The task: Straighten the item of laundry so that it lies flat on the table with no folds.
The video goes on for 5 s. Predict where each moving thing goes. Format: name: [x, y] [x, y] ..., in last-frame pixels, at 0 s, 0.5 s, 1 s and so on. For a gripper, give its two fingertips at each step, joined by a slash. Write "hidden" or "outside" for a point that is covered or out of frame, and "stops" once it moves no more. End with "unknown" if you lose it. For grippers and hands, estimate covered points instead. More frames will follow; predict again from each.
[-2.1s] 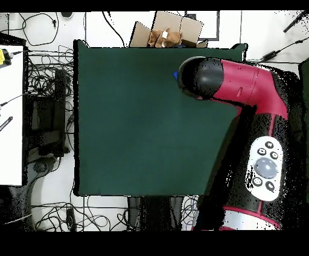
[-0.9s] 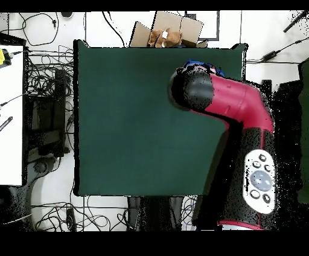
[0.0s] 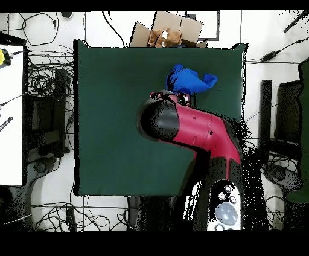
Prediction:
blue shirt: [188, 82] [190, 91] [190, 101] [190, 104] [185, 109] [179, 123] [174, 138] [174, 138] [175, 138] [177, 141] [175, 150]
gripper: [176, 93]/[176, 93] [188, 112]/[188, 112] [196, 127]/[196, 127] [193, 132]/[193, 132] [180, 134]/[180, 134] [177, 145]/[177, 145] [184, 148]/[184, 148] [187, 146]/[187, 146] [187, 147]/[187, 147] [185, 156]/[185, 156] [182, 166]/[182, 166]

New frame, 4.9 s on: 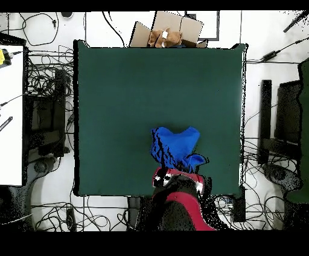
blue shirt: [176, 148] [173, 158] [180, 171] [191, 184] [196, 175] [206, 172] [234, 107] [217, 145] [207, 121] [194, 147] [189, 133]
gripper: [183, 164]/[183, 164] [178, 175]/[178, 175] [192, 197]/[192, 197] [206, 210]/[206, 210] [218, 215]/[218, 215] [237, 175]/[237, 175] [262, 142]/[262, 142] [246, 143]/[246, 143] [228, 149]/[228, 149] [214, 153]/[214, 153] [207, 159]/[207, 159]

